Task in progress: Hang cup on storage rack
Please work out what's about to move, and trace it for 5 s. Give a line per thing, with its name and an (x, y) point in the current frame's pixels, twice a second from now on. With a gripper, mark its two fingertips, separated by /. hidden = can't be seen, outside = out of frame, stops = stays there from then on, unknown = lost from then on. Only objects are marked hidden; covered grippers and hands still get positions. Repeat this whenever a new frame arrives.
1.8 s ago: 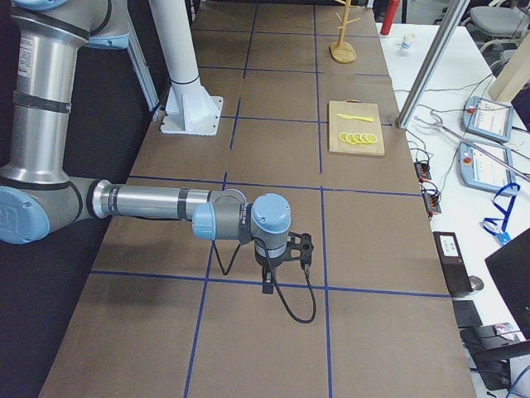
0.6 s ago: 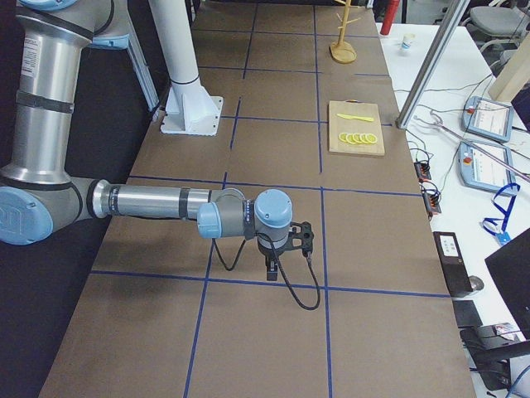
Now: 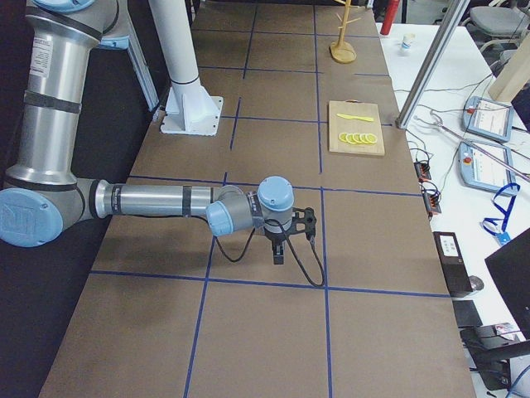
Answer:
blue cup: hidden hidden (271, 222) (271, 222) (272, 215) (278, 183) (291, 126) (298, 112) stops
robot's left gripper: outside outside outside outside outside outside outside outside outside outside outside/(294, 3)
robot's right gripper: (278, 232)/(279, 259) (280, 222)/(280, 247) (274, 214)/(275, 237) (272, 217)/(272, 238) (272, 222)/(272, 230) (282, 181)/(282, 182) (291, 121)/(291, 122) (297, 111)/(297, 111) (297, 113)/(296, 114) (298, 99)/(294, 106) (307, 91)/(299, 108)

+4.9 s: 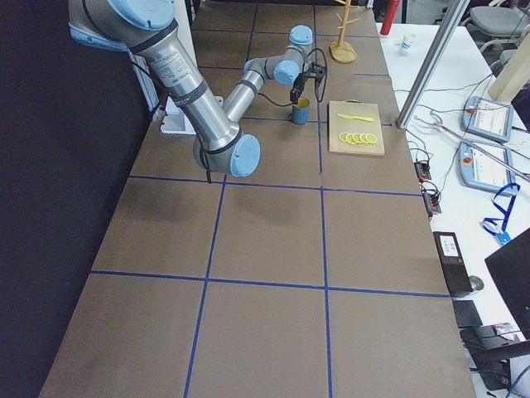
blue cup: (300, 111) (300, 111) (300, 111) (300, 111) (300, 111) (300, 111) hidden hidden hidden hidden (335, 46)
robot's left gripper: outside/(294, 1) (306, 16)/(296, 20) (310, 48)/(299, 53) (307, 77)/(293, 82) (301, 91)/(286, 95) (300, 98)/(285, 102) (300, 102)/(287, 106) (297, 105)/(290, 107) (297, 102)/(294, 103) (311, 78)/(309, 79) (322, 52)/(322, 51)
robot's right gripper: (306, 89)/(298, 106) (309, 106)/(301, 124) (310, 113)/(303, 131) (313, 121)/(307, 140) (315, 122)/(310, 141) (316, 122)/(311, 141) (315, 121)/(311, 140) (315, 121)/(311, 140) (315, 121)/(311, 140) (316, 126)/(311, 145) (317, 129)/(312, 148)

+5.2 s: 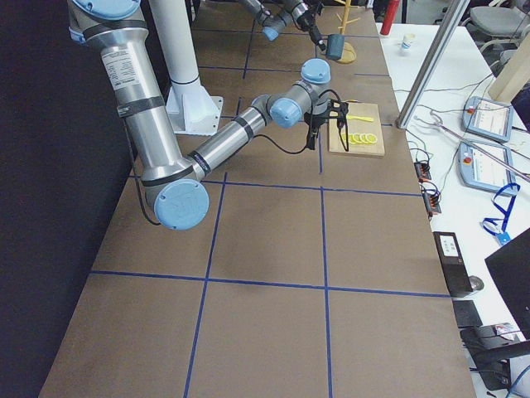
blue cup: (335, 46) (347, 28) (359, 10) (363, 6) (364, 5) (364, 5) (359, 8) (354, 11) stops
robot's left gripper: (329, 39)/(330, 37) (342, 18)/(344, 15) (353, 4)/outside (356, 3)/outside (358, 2)/outside (357, 3)/outside (350, 4)/(353, 1) (349, 5)/(352, 0) (348, 8)/outside (340, 7)/outside (330, 5)/outside

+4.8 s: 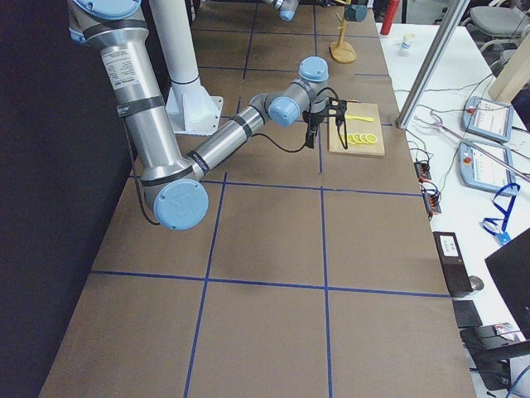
robot's left gripper: (334, 3)/outside (321, 13)/(323, 3) (314, 20)/(314, 16) (321, 11)/(319, 14) (319, 2)/(317, 7) (313, 1)/(311, 6) outside/(307, 2) outside/(292, 1) outside/(286, 3) stops
robot's right gripper: (316, 127)/(311, 146) (314, 132)/(309, 151) (312, 137)/(308, 157) (313, 162)/(313, 184) (301, 201)/(301, 225) (296, 224)/(295, 250) (295, 229)/(294, 255) (295, 229)/(293, 256) (295, 228)/(293, 255) stops

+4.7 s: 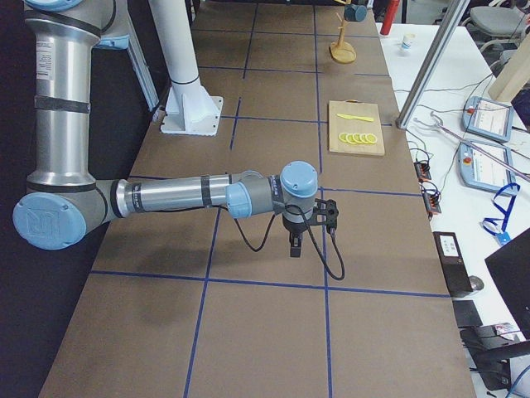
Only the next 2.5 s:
robot's left gripper: outside/(286, 3) outside/(288, 2) outside/(288, 3) outside/(287, 6) (282, 8)/(278, 12) (280, 8)/(276, 14)

